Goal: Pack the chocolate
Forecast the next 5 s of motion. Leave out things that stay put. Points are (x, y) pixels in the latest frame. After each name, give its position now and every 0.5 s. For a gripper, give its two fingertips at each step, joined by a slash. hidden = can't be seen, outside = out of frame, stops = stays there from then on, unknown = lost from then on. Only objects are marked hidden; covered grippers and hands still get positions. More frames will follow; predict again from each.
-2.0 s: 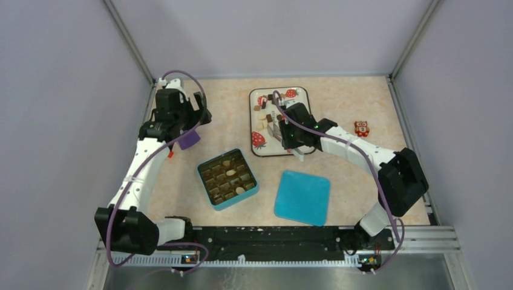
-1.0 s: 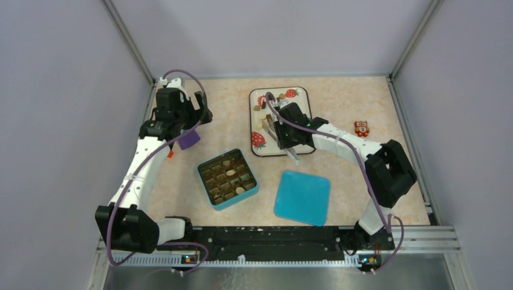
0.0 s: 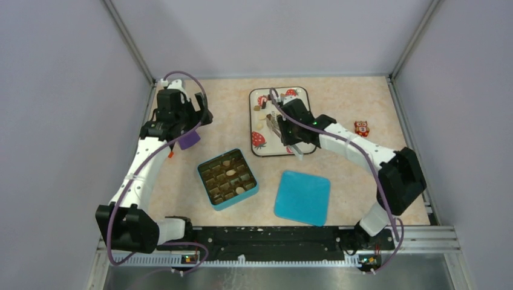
metal tongs with white handle: (285, 138) (273, 157) (270, 171) (269, 173) (269, 172) (289, 144) (296, 138) (295, 137) (292, 135) (289, 132) (275, 168)
white square chocolate: (270, 119) (246, 143) (240, 161) (240, 165) stops
small brown chocolate: hidden hidden (279, 118) (279, 118) (279, 118) (279, 118) (279, 118) (279, 118) (279, 118) (272, 118) (245, 160)
robot's right gripper: (283, 140)/(288, 138) (274, 155)/(278, 151) (268, 174)/(271, 170) (268, 174)/(272, 170) (268, 173)/(271, 170) (286, 144)/(289, 143) (297, 139)/(303, 138) (292, 135)/(298, 134) (290, 134)/(295, 133) (289, 133)/(293, 131) (274, 170)/(277, 166)

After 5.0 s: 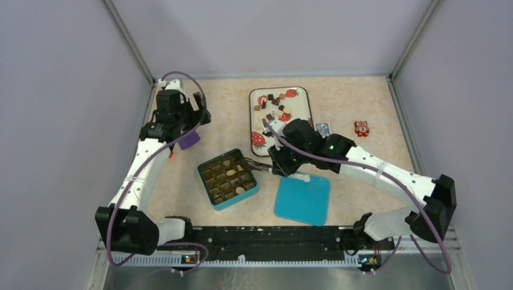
metal tongs with white handle: (274, 171) (276, 177) (275, 175) (293, 141) (293, 139) (288, 134) (282, 129) (286, 133) (279, 151) (282, 176) (285, 184)
small brown chocolate: (243, 163) (245, 171) (245, 171) (244, 176) stops
brown rectangular chocolate: (270, 118) (270, 118) (270, 118) (270, 118) (270, 118) (270, 118) (270, 118) (271, 118) (253, 138) (251, 169) (252, 177)
robot's right gripper: (274, 170)/(277, 167) (275, 178)/(278, 174) (274, 176)/(277, 172) (291, 141)/(294, 139) (293, 140)/(299, 139) (285, 134)/(291, 132) (281, 131)/(288, 129) (283, 133)/(287, 131) (283, 142)/(286, 140) (280, 181)/(282, 178) (282, 185)/(284, 182)

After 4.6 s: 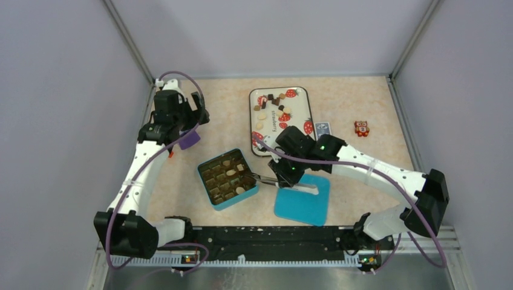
metal tongs with white handle: (284, 183) (285, 185) (286, 185) (286, 185) (286, 175) (288, 139) (284, 121) (279, 114) (279, 111) (277, 123) (258, 156)
dark oblong chocolate: (264, 105) (264, 105) (264, 105) (264, 105) (264, 105) (264, 105) (264, 105) (263, 104) (265, 103) (259, 116) (227, 152)
robot's right gripper: (281, 184)/(283, 181) (283, 186)/(286, 182) (284, 186)/(287, 182) (284, 187)/(287, 181) (283, 181)/(285, 178) (290, 132)/(292, 131) (281, 118)/(287, 117) (275, 113)/(282, 113) (273, 110)/(278, 110) (282, 114)/(287, 114) (260, 151)/(263, 148)

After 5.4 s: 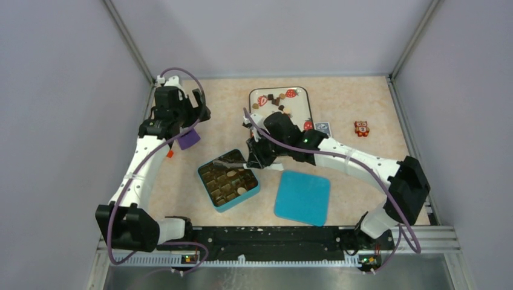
metal tongs with white handle: (248, 165) (246, 163) (245, 163) (267, 134) (310, 117) (298, 106) (295, 107) (296, 107) (287, 111) (261, 147) (249, 175)
brown square chocolate: (276, 102) (276, 102) (276, 102) hidden (276, 102) (276, 102) (277, 101) (281, 100) (265, 101) (229, 143) (214, 177)
robot's left gripper: (187, 118)/(209, 111) (195, 125)/(215, 119) (195, 125)/(215, 119) (194, 123)/(215, 118) (198, 123)/(219, 119) (197, 123)/(218, 118) (196, 123)/(217, 118) (195, 123)/(217, 118) (196, 123)/(217, 119) (197, 120)/(218, 114) (189, 115)/(212, 109)
robot's right gripper: (248, 164)/(251, 161) (245, 163)/(248, 160) (244, 163)/(248, 159) (268, 132)/(270, 130) (308, 113)/(312, 113) (294, 101)/(299, 101) (290, 106)/(295, 106) (294, 106)/(298, 106) (296, 99)/(300, 99) (260, 149)/(263, 147) (248, 174)/(250, 171)

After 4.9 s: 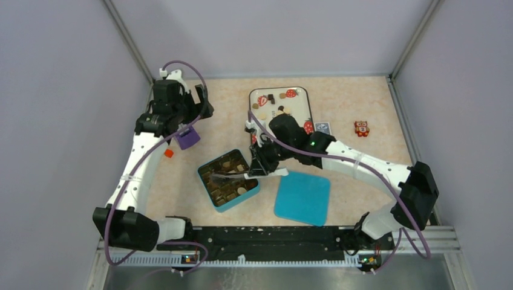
metal tongs with white handle: (249, 175) (244, 174) (243, 173) (241, 170) (273, 142) (303, 126) (300, 123) (298, 121) (297, 121) (289, 126) (265, 157)
cream round chocolate: (287, 111) (287, 111) (287, 111) (287, 111) hidden (287, 111) (287, 111) (287, 111) (287, 111) (271, 118) (234, 156)
robot's right gripper: (249, 173)/(251, 170) (244, 172)/(246, 169) (243, 171)/(246, 168) (241, 168)/(244, 165) (266, 142)/(269, 139) (302, 122)/(307, 121) (300, 120)/(306, 120) (296, 121)/(303, 120) (296, 120)/(301, 119) (294, 118)/(299, 117) (262, 159)/(265, 156)

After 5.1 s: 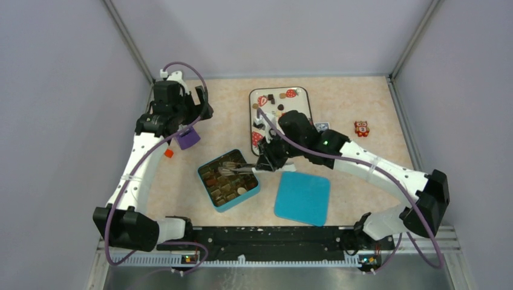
metal tongs with white handle: (256, 168) (249, 180) (246, 183) (245, 183) (244, 183) (245, 181) (258, 167) (326, 128) (341, 145) (346, 152) (346, 155)
cream round chocolate: (223, 169) (218, 186) (215, 189) stops
robot's left gripper: (189, 115)/(211, 110) (189, 116)/(211, 110) (189, 116)/(211, 110) (189, 116)/(211, 110) (189, 116)/(211, 110) (189, 116)/(211, 110) (189, 116)/(211, 110) (189, 115)/(212, 110) (190, 115)/(212, 110) (201, 116)/(222, 112) (239, 135)/(259, 139)
robot's right gripper: (257, 166)/(259, 162) (247, 179)/(250, 175) (244, 181)/(247, 177) (242, 180)/(245, 175) (242, 180)/(245, 175) (243, 179)/(245, 176) (249, 164)/(250, 163) (333, 123)/(336, 124) (345, 132)/(348, 132) (344, 135)/(361, 139) (336, 124)/(354, 129)

